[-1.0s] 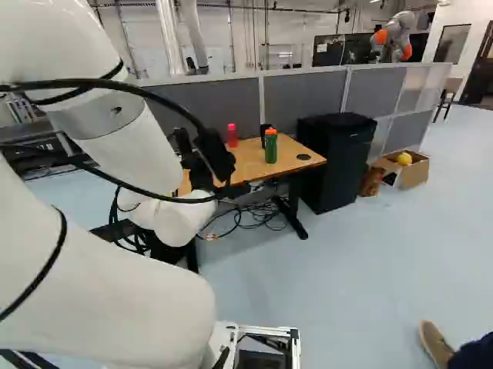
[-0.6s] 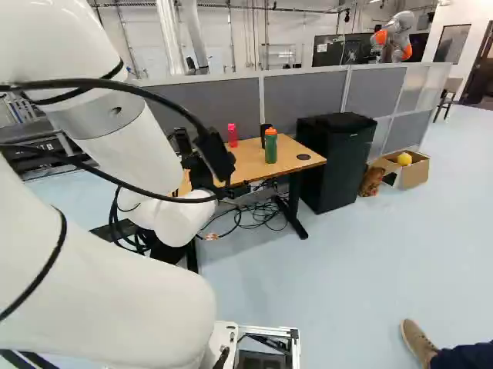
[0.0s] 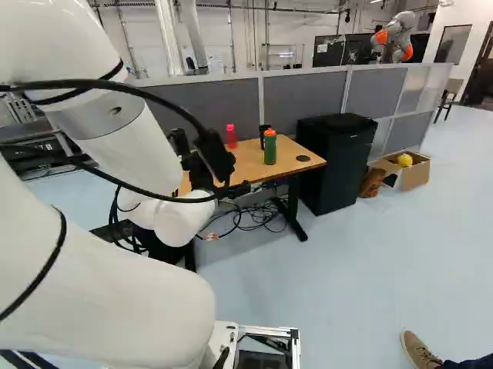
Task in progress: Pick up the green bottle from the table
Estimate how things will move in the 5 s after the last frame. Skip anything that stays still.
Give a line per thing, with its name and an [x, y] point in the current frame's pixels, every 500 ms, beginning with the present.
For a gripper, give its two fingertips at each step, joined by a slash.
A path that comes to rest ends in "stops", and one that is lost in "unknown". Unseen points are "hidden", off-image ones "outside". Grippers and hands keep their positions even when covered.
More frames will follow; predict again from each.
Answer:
green bottle with orange cap: [270, 147] [258, 155] [245, 166] [237, 176] [233, 180] [233, 180] [234, 180] [234, 177] [233, 171] [232, 168] [231, 165]
robot gripper: [213, 189]/[250, 187] [213, 189]/[250, 187] [213, 190]/[250, 188] [216, 185]/[252, 183] [219, 185]/[254, 183] [221, 186]/[255, 185] [223, 183]/[251, 182] [226, 181]/[245, 179] [225, 176]/[245, 174] [224, 172]/[244, 170] [223, 169]/[243, 167]

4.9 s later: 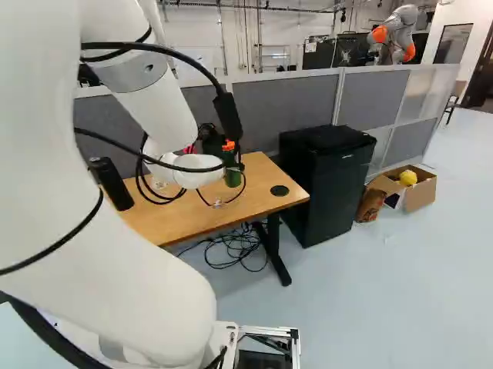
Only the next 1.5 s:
green bottle with orange cap: [231, 165] [230, 166] [229, 171] [228, 177]
robot gripper: [223, 168]/[243, 167] [222, 171]/[242, 169] [221, 176]/[242, 174] [219, 182]/[240, 180]

